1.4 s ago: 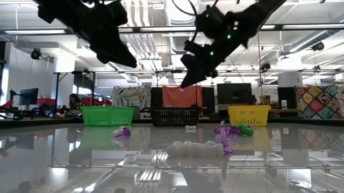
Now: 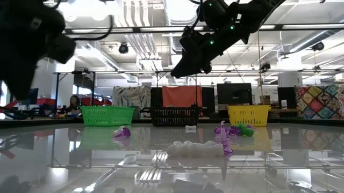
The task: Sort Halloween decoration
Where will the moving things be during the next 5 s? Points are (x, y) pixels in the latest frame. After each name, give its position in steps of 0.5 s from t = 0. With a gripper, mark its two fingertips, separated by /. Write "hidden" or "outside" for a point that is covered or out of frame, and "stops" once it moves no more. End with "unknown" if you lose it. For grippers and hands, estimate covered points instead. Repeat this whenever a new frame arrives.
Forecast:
robot's left gripper: (20, 99)/(24, 94) outside outside outside outside (55, 101)/(55, 101) (102, 73)/(102, 73) (109, 103)/(109, 103) (113, 94)/(117, 94) (121, 40)/(123, 36) outside
robot's right gripper: (171, 75)/(174, 77) (170, 75)/(174, 76) (170, 74)/(173, 76) (170, 74)/(173, 76) (170, 75)/(173, 76) (173, 78)/(176, 80) (174, 81)/(178, 82) (175, 81)/(178, 82) (174, 81)/(178, 82) (170, 67)/(173, 72) (175, 43)/(176, 49)

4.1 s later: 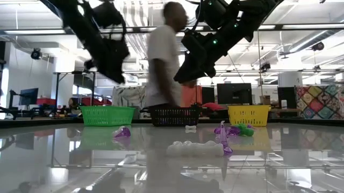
robot's left gripper: (119, 84)/(123, 84) (119, 33)/(119, 28) outside outside outside outside outside outside outside outside outside
robot's right gripper: (174, 80)/(178, 82) (171, 62)/(174, 67) (178, 42)/(180, 49) (264, 85)/(270, 87) (248, 107)/(255, 107) (245, 117)/(255, 117) (244, 131)/(252, 130) (245, 130)/(248, 130) (221, 111)/(221, 111) (173, 73)/(173, 73) (172, 86)/(176, 87)

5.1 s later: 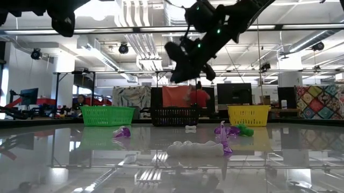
small white bone: (191, 127) (191, 127) (191, 127) (189, 127) (163, 99) hidden hidden hidden hidden hidden hidden
robot's left gripper: outside (96, 6)/outside (98, 10)/(94, 2) (98, 12)/(95, 4) (99, 14)/(95, 6) outside outside outside outside (33, 57)/(27, 44) outside
robot's right gripper: (171, 81)/(174, 83) (177, 84)/(177, 85) (190, 108)/(191, 107) (192, 133)/(192, 132) (174, 111)/(174, 111) (139, 67)/(139, 67) (116, 81)/(116, 81) (110, 92)/(111, 92) (109, 83)/(115, 86) (140, 55)/(144, 58) (167, 24)/(169, 30)

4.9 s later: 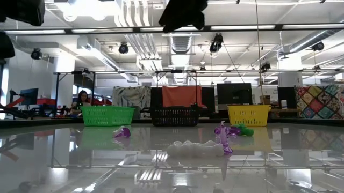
green plastic toy: hidden hidden hidden hidden hidden hidden hidden hidden (134, 5) (192, 57) hidden
robot's left gripper: outside outside outside outside (83, 13)/(82, 13) outside outside outside outside outside outside
robot's right gripper: (161, 26)/(164, 32) (177, 30)/(179, 37) (171, 32)/(173, 39) (170, 32)/(173, 38) (152, 20)/(154, 26) outside outside outside outside (191, 68)/(191, 68) (233, 105)/(234, 105)

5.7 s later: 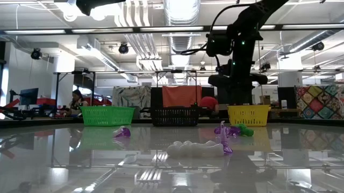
robot's left gripper: outside (121, 18)/(116, 11) (123, 65)/(113, 62) (121, 96)/(112, 96) (124, 115)/(119, 119) (121, 126)/(117, 131) (122, 114)/(118, 118) (117, 113)/(111, 114) (117, 130)/(112, 133) (118, 130)/(113, 133) (119, 123)/(114, 128)
robot's right gripper: (232, 106)/(237, 106) (216, 84)/(220, 85) (206, 71)/(209, 72) (202, 62)/(205, 63) (199, 67)/(202, 69) (198, 73)/(201, 75) stops

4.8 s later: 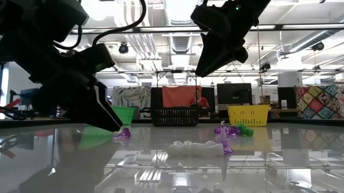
small white bone: (118, 133) (118, 133) (118, 133) hidden hidden hidden hidden hidden hidden hidden (136, 132)
robot's left gripper: (120, 125)/(118, 129) (118, 118)/(104, 125) (122, 124)/(112, 128) (124, 133)/(114, 137) (124, 136)/(116, 140) (119, 139)/(114, 142) (123, 133)/(118, 136) (121, 132)/(117, 136) (118, 134)/(118, 134) (117, 132)/(117, 132) (123, 108)/(120, 110)
robot's right gripper: (198, 75)/(200, 76) (198, 75)/(200, 76) (197, 74)/(200, 75) (197, 74)/(200, 75) (196, 74)/(199, 75) (196, 73)/(198, 74) (193, 43)/(196, 43) (191, 36)/(194, 37) (191, 38)/(194, 38) (206, 68)/(209, 68) (259, 106)/(262, 105)

